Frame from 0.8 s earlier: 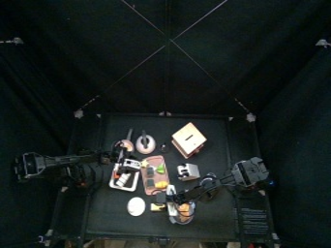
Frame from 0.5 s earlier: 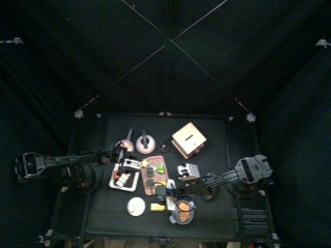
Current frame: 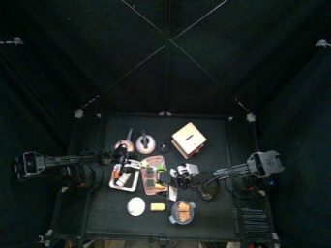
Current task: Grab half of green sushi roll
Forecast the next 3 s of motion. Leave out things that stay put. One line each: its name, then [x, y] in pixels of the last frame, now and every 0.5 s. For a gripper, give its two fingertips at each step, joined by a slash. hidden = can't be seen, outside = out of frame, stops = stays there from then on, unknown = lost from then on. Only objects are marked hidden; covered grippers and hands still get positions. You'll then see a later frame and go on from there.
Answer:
robot's left gripper: [142, 160]/[140, 171] [143, 162]/[141, 173] [145, 164]/[142, 177] [149, 166]/[149, 178] [151, 168]/[151, 179] [152, 166]/[153, 177] [153, 166]/[153, 177]
robot's right gripper: [157, 195]/[157, 183] [161, 177]/[162, 166] [171, 172]/[171, 160] [184, 174]/[183, 163] [190, 175]/[189, 163] stops

